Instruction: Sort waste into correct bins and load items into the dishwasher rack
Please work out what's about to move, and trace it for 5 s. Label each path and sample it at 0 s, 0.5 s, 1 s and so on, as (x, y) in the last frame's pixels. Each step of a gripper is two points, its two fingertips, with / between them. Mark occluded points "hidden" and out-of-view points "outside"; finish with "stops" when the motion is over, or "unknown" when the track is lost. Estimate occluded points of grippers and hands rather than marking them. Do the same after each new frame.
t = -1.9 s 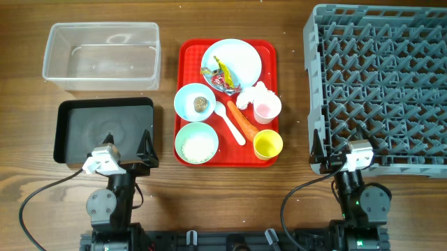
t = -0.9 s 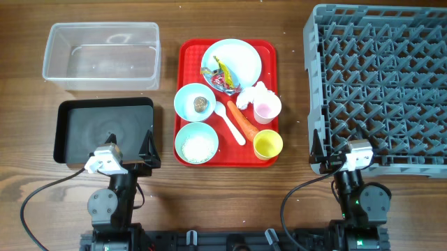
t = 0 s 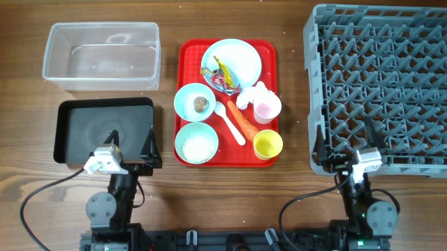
yellow wrapper: (223, 71) (223, 71) (223, 71) (223, 71) hidden hidden hidden hidden (94, 74) stops
red wrapper: (220, 80) (220, 80) (220, 80) (220, 80) (222, 79) (224, 76) (224, 76) (224, 76) (209, 73) (138, 60) (135, 66)
robot's left gripper: (117, 131)/(151, 130) (114, 81)/(152, 83) (142, 82)/(172, 81) (206, 42)/(234, 51) (227, 77)/(227, 77) (143, 8)/(143, 8) (110, 41)/(144, 39) (212, 64)/(238, 73) (225, 75)/(225, 75) (114, 40)/(142, 36) (200, 60)/(230, 66)
robot's right gripper: (319, 125)/(363, 117) (308, 107)/(350, 84) (299, 79)/(331, 74) (310, 82)/(346, 82) (310, 84)/(346, 83) (310, 83)/(346, 83) (310, 83)/(346, 83) (307, 85)/(342, 85) (307, 87)/(341, 88) (307, 86)/(341, 88) (307, 89)/(340, 92)

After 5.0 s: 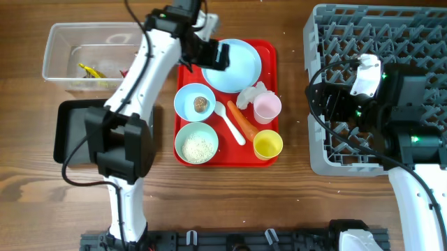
crumpled white napkin: (252, 95) (252, 95) (249, 96) (184, 81) (119, 66) (94, 60) stops
light blue bowl: (194, 102) (194, 102) (194, 102) (194, 102) (194, 102) (194, 102) (194, 99) (156, 110) (114, 119) (102, 108) (112, 89)
brown food lump: (200, 104) (200, 104) (200, 104) (200, 104) (200, 104) hidden hidden hidden (109, 129) (89, 135) (77, 138)
robot's left gripper: (200, 60)/(230, 66) (238, 89)/(260, 95) (249, 93)/(249, 93) (145, 26)/(145, 26) (96, 46)/(129, 37) (208, 106)/(230, 111) (213, 109)/(213, 110) (175, 106)/(175, 106) (118, 108)/(118, 108) (96, 98)/(96, 98) (106, 87)/(106, 87)

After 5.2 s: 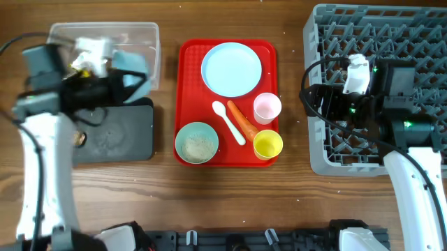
light blue bowl: (130, 76) hidden hidden (195, 98) stops
mint green bowl: (196, 143) (196, 143) (196, 143) (196, 143) (188, 139) (165, 129) (135, 116) (117, 108) (147, 120) (193, 137) (192, 137)
white rice: (198, 148) (198, 148) (198, 148) (198, 148) (189, 145) (166, 141) (137, 137) (119, 136) (118, 135) stops
robot's left gripper: (148, 77)/(148, 77) (203, 97)/(203, 97) (196, 101)/(221, 115) (204, 142)/(224, 151) (210, 151)/(210, 151) (157, 113)/(157, 113) (128, 110)/(128, 110) (115, 101)/(115, 101) (157, 100)/(157, 100) (209, 149)/(210, 149) (225, 108)/(249, 111)

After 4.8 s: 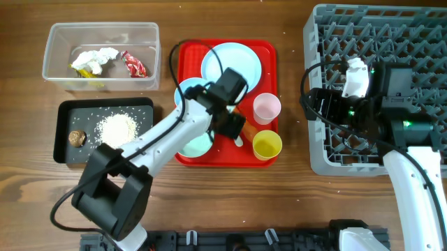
orange carrot: (243, 121) (243, 121) (242, 125) (207, 109) (112, 137) stops
pink cup: (267, 108) (267, 108) (267, 108) (267, 108) (267, 108) (267, 108) (267, 108) (267, 108) (265, 106) (256, 97) (252, 81)
robot's left gripper: (212, 120)/(235, 131) (235, 118)/(251, 115) (243, 122)/(246, 121) (205, 101)/(209, 100) (103, 132)/(106, 129) (106, 141)/(115, 130) (137, 88)/(161, 78) (208, 80)/(234, 83) (256, 100)/(269, 105) (244, 84)/(244, 84) (243, 75)/(243, 75)
robot's right gripper: (301, 99)/(333, 102) (301, 99)/(334, 102) (302, 99)/(334, 102) (302, 99)/(335, 102) (302, 99)/(335, 102) (302, 99)/(335, 102) (287, 91)/(318, 93) (279, 91)/(309, 94) (298, 90)/(328, 97) (296, 91)/(327, 99) (271, 81)/(280, 65)

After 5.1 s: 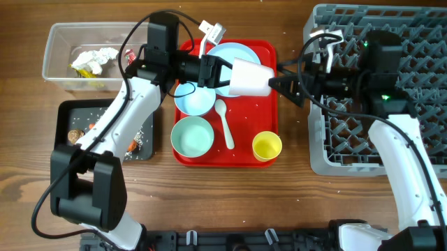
pink cup: (251, 78) (251, 78) (252, 79) (278, 80) (303, 81) (339, 92) (397, 135) (382, 147) (380, 146) (378, 150) (377, 151)
yellow cup: (267, 146) (267, 146) (267, 146) (267, 146) (267, 146) (267, 146) (267, 146) (267, 146) (267, 146) (267, 146) (269, 123)
robot's left gripper: (246, 77)/(246, 77) (247, 78)/(247, 78) (249, 78)/(249, 78) (250, 77)/(250, 78) (237, 68)/(238, 69) (203, 79)/(207, 78) (191, 81)/(195, 80) (190, 83)/(194, 82) (190, 83)/(194, 82) (211, 98)/(226, 102) (253, 134)/(254, 135)
robot's right gripper: (269, 82)/(277, 67) (255, 87)/(259, 73) (252, 90)/(255, 77) (250, 89)/(251, 79) (276, 78)/(278, 74) (345, 85)/(366, 93) (389, 130)/(408, 147) (377, 138)/(395, 154) (375, 134)/(398, 156) (378, 103)/(412, 126) (367, 102)/(402, 120)

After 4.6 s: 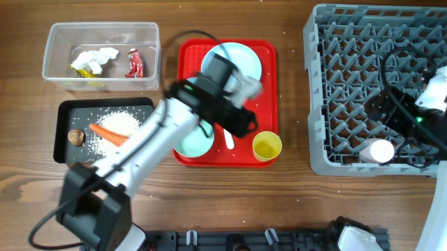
yellow cup: (267, 146) (270, 118) (273, 89) (274, 82) (275, 81) (275, 81) (275, 80) (278, 78) (284, 73) (291, 68) (307, 63)
robot's left gripper: (237, 114)/(253, 125) (253, 134)/(253, 134) (263, 74)/(263, 74) (266, 76)/(266, 76) (266, 75)/(266, 75) (266, 75)/(266, 75) (266, 75)/(266, 75) (266, 73)/(266, 73) (265, 72)/(266, 74) (259, 68)/(261, 70) (239, 70)/(242, 71)
robot's right gripper: (369, 102)/(404, 122) (367, 102)/(402, 120) (321, 95)/(337, 89) (300, 110)/(298, 83) (270, 95)/(268, 80) (270, 92)/(268, 75) (284, 89)/(281, 70) (277, 91)/(273, 76) (277, 92)/(272, 76) (302, 78)/(300, 65) (305, 70)/(309, 68)

